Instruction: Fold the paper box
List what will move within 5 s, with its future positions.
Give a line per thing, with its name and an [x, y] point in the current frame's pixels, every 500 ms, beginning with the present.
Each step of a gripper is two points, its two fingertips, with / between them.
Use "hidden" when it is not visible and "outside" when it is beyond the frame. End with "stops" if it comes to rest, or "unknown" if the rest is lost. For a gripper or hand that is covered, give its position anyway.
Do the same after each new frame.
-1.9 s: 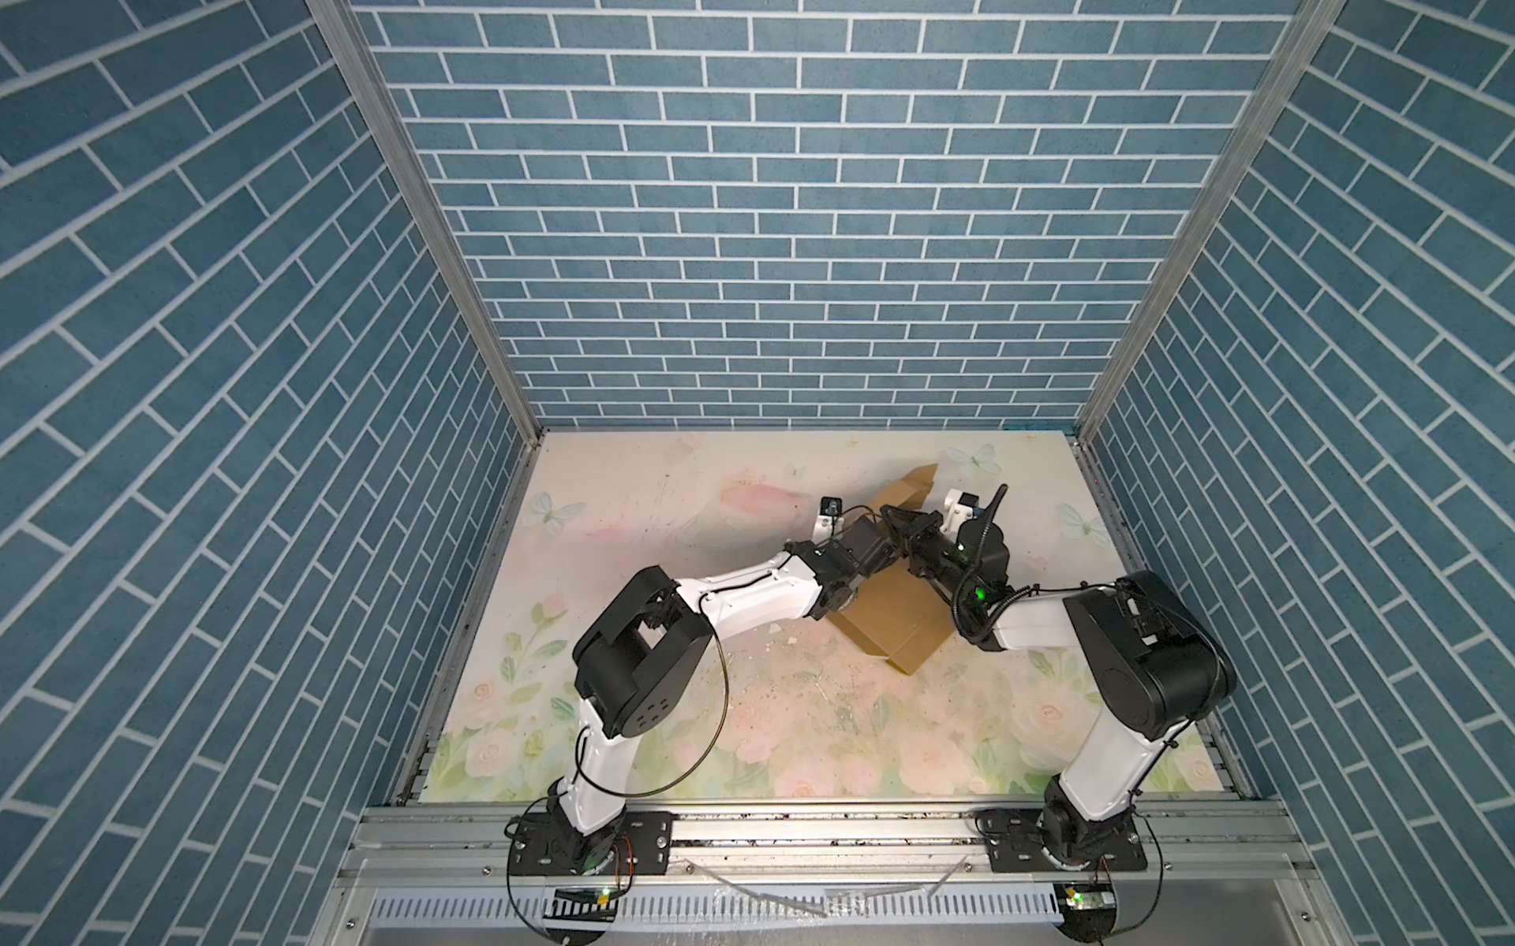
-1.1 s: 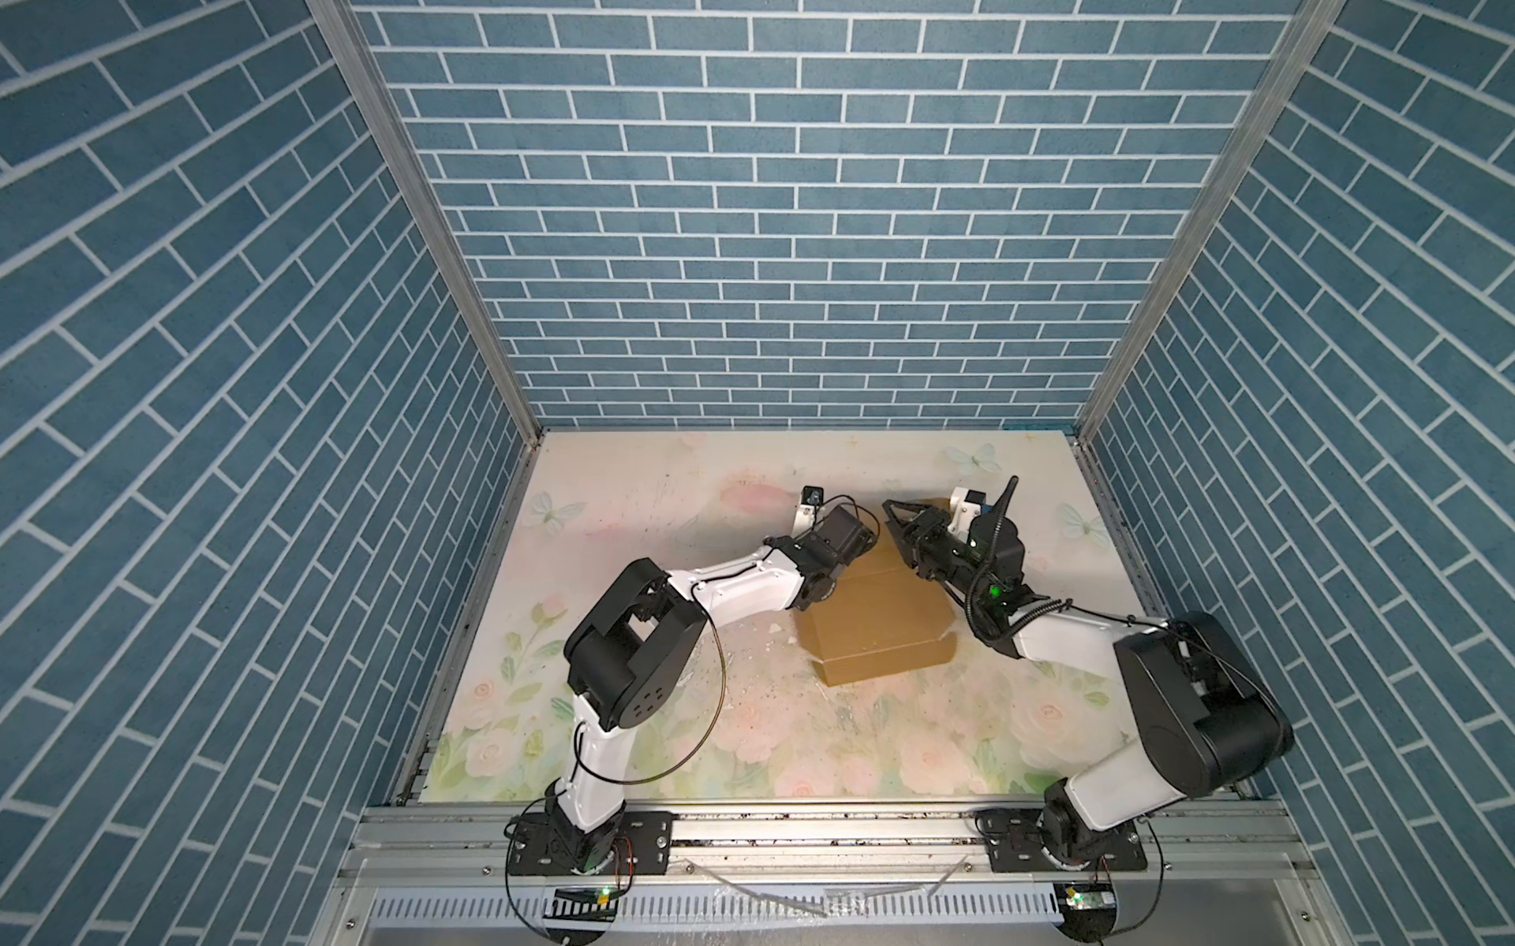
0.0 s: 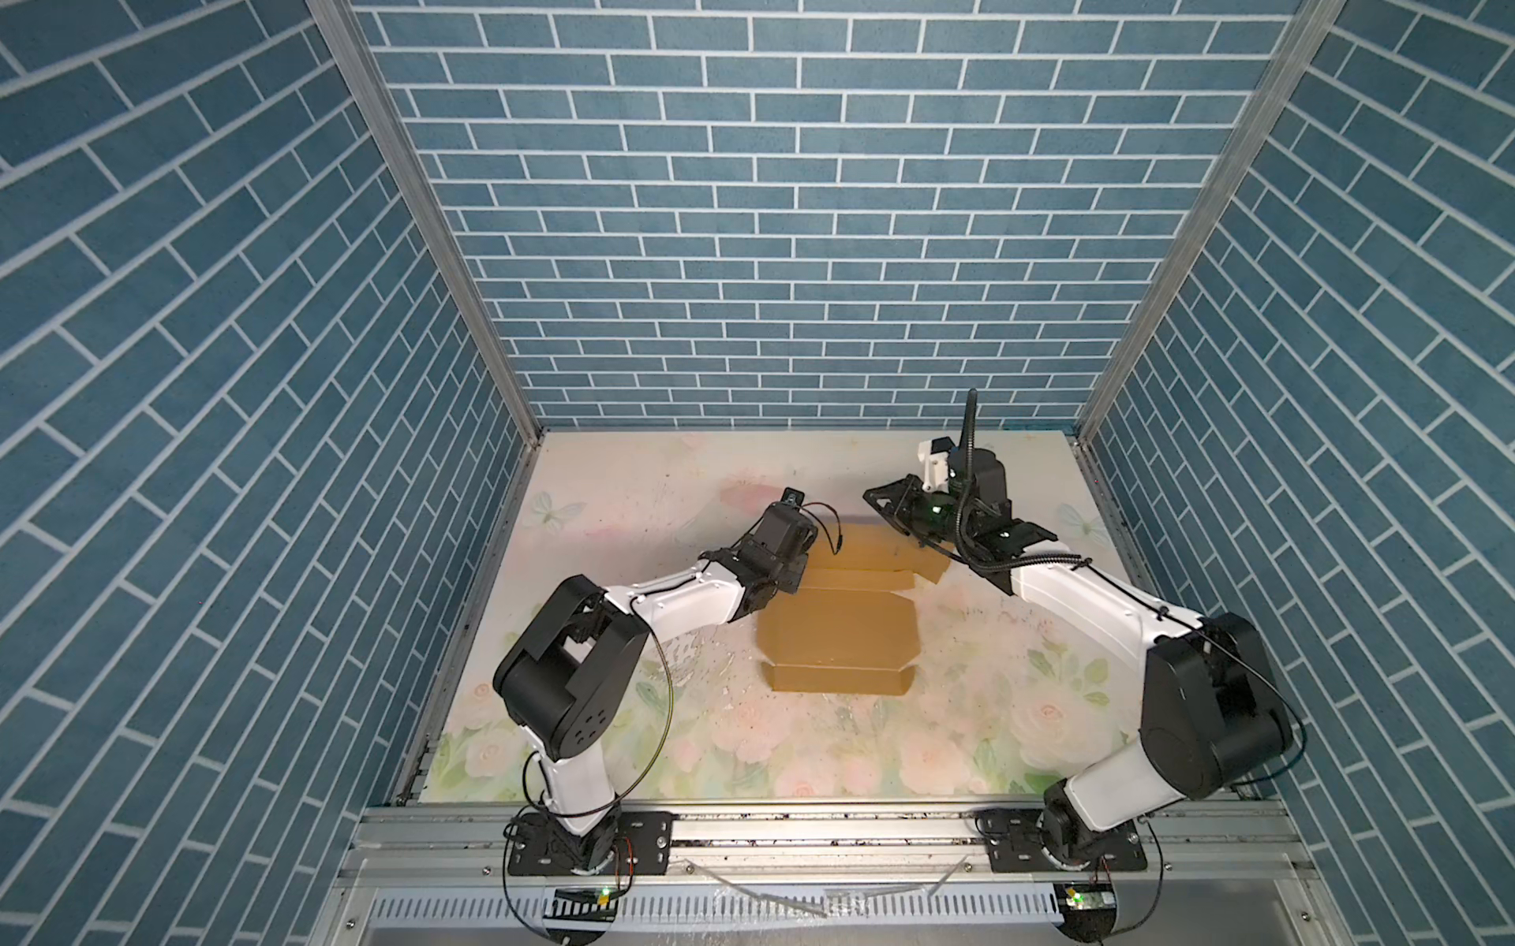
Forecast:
robot's right gripper: [865, 493]/[868, 496] [847, 498]/[848, 500] [845, 510]/[846, 510] [845, 510]/[845, 510] [850, 510]/[854, 513] [900, 496]/[910, 502] [905, 511]/[927, 519] [889, 524]/[911, 532] [873, 514]/[891, 523] [868, 506]/[885, 515] [901, 519]/[924, 528]

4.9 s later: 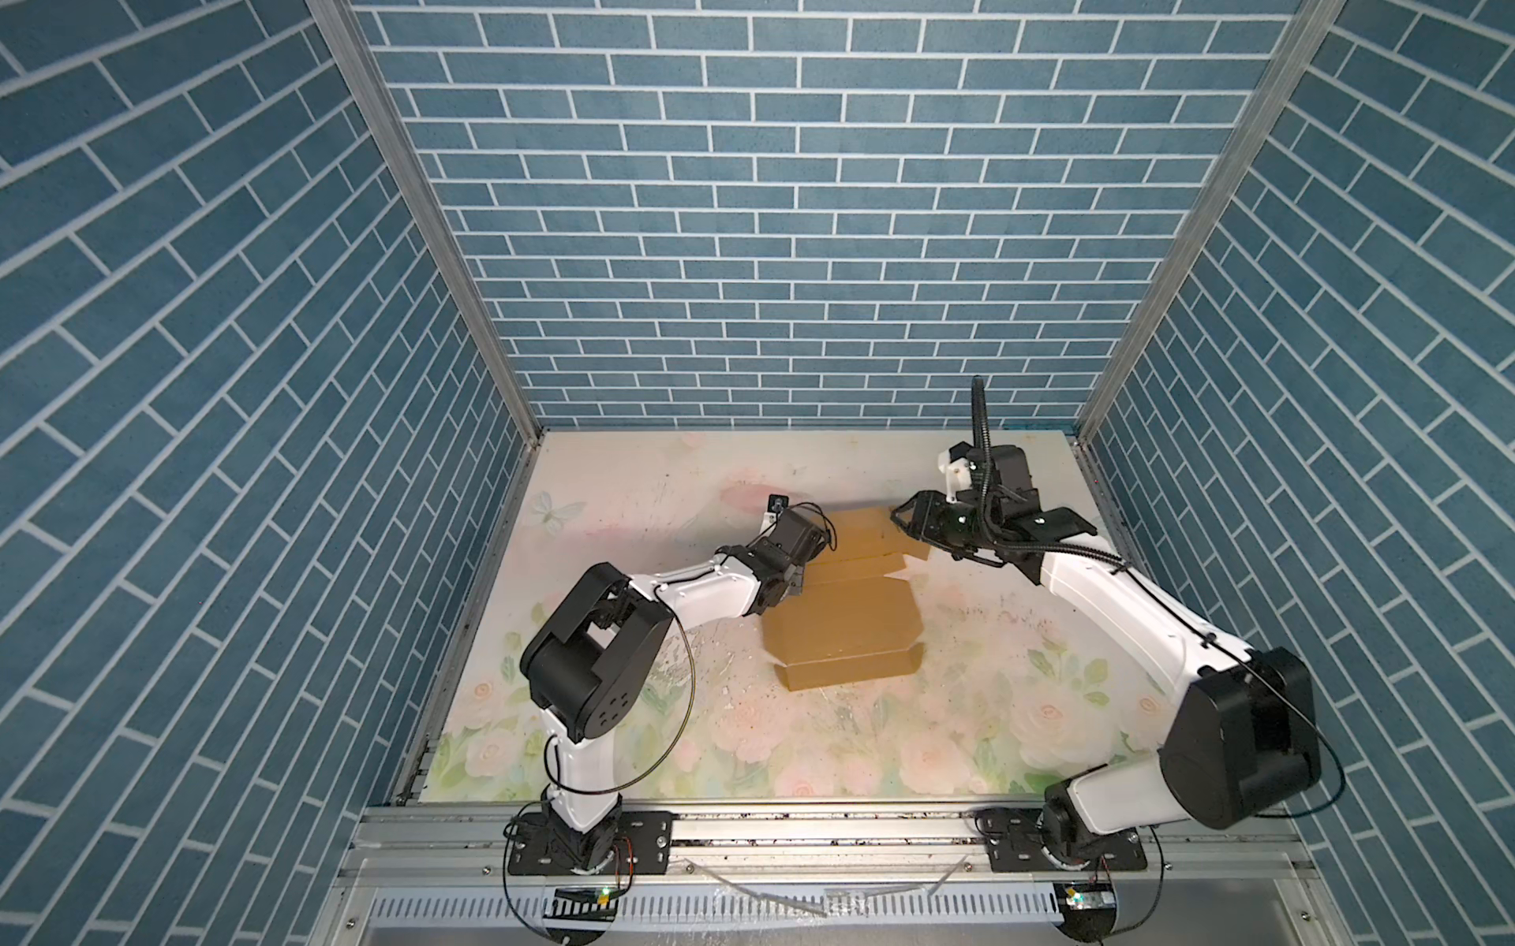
robot's right gripper: [894, 515]/[915, 524] [902, 556]/[926, 562] [886, 560]/[910, 566] [882, 560]/[907, 566] [878, 558]/[901, 564] [862, 558]/[883, 562] [852, 565]/[871, 567] [891, 546]/[914, 547] [960, 514]/[985, 521] [927, 529]/[947, 535] [898, 545]/[916, 547]

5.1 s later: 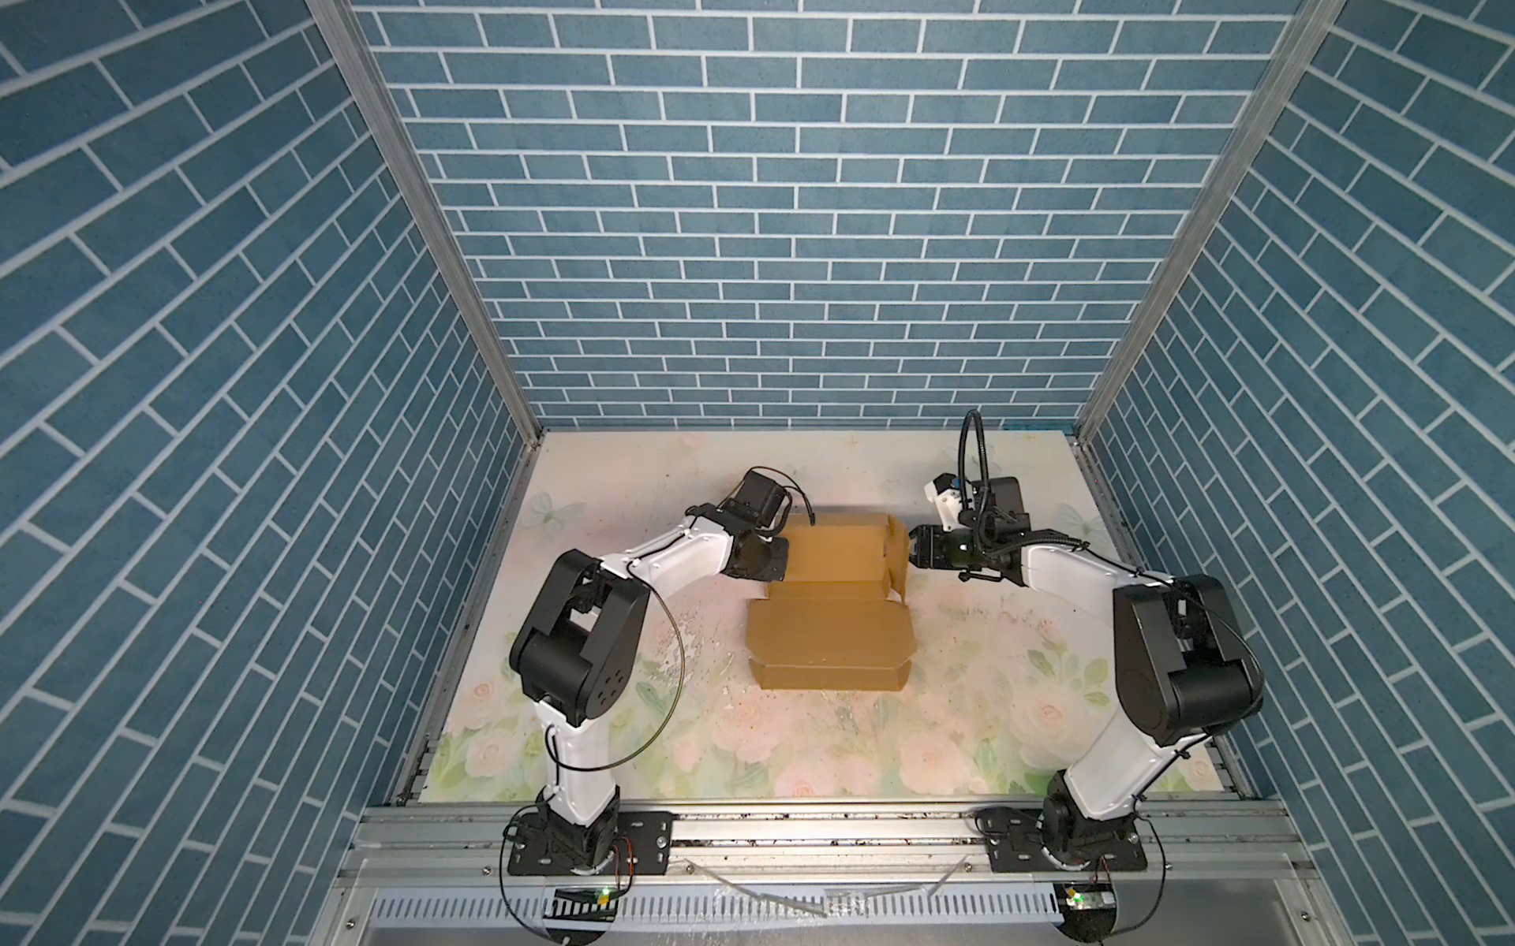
robot's right gripper: [894, 547]/[913, 548] [888, 548]/[907, 547] [901, 576]/[921, 576] [902, 589]/[923, 588] [892, 590]/[912, 588] [880, 585]/[898, 584] [875, 585]/[892, 582] [870, 586]/[887, 581] [862, 581]/[878, 576] [875, 571]/[889, 568] [881, 560]/[896, 557]

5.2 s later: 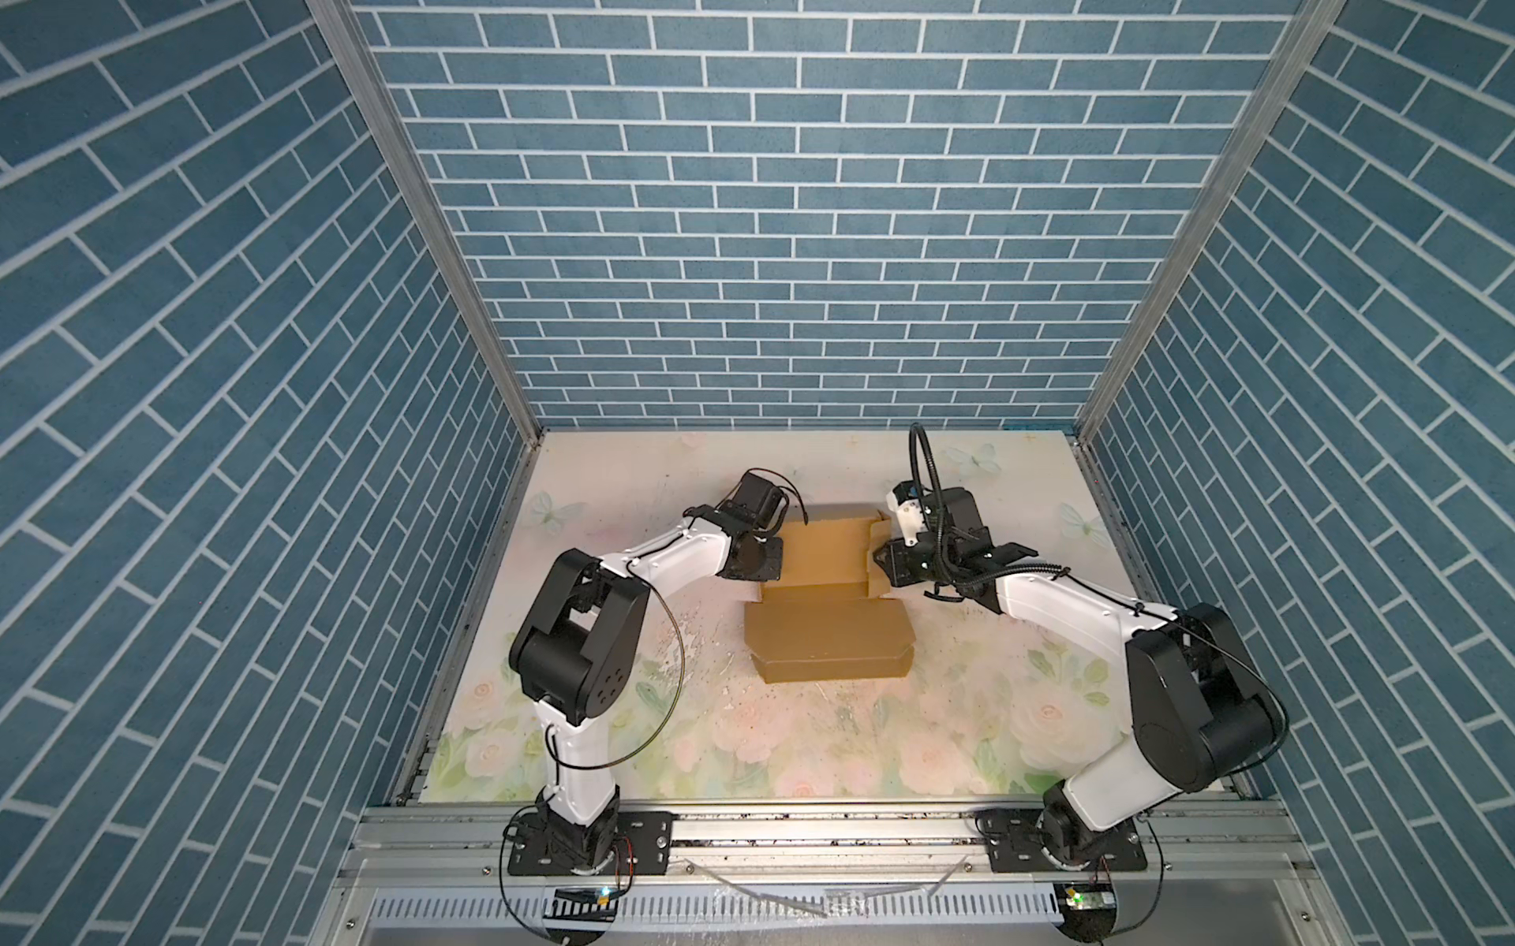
robot's right gripper: [874, 557]/[885, 554] [872, 546]/[879, 546] [871, 556]/[878, 556] [879, 553]/[887, 553] [893, 547]/[902, 547] [926, 538]/[943, 538] [904, 554]/[926, 552] [897, 557]/[917, 555] [909, 554]/[930, 552] [896, 565]/[914, 563] [877, 563]/[891, 561]

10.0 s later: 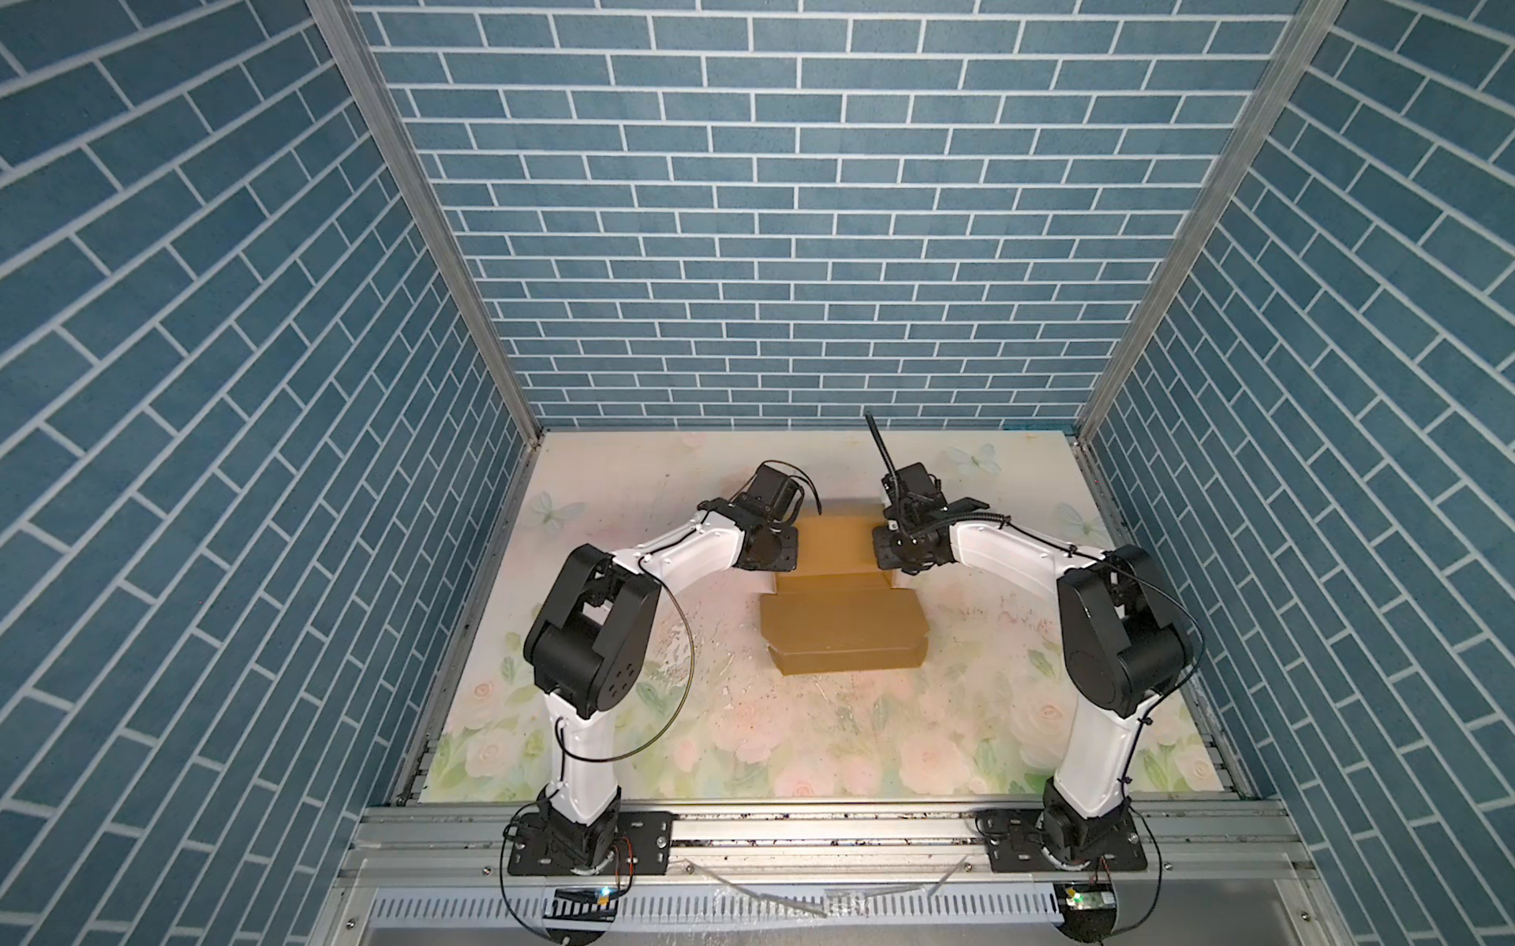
robot's left gripper: [769, 556]/[787, 556] [769, 545]/[792, 546] [757, 542]/[795, 542] [738, 536]/[780, 533] [728, 529]/[771, 525] [712, 522]/[757, 515] [694, 515]/[741, 507] [683, 528]/[716, 522] [734, 618]/[757, 618] [765, 609]/[788, 608] [781, 552]/[804, 551]
robot's right gripper: [886, 551]/[892, 551] [883, 544]/[885, 543] [876, 560]/[878, 560] [869, 577]/[871, 577] [865, 585]/[867, 585] [860, 587]/[864, 587] [851, 587]/[869, 588] [876, 533]/[895, 536] [865, 556]/[874, 557] [871, 575]/[878, 576] [852, 594]/[859, 593]

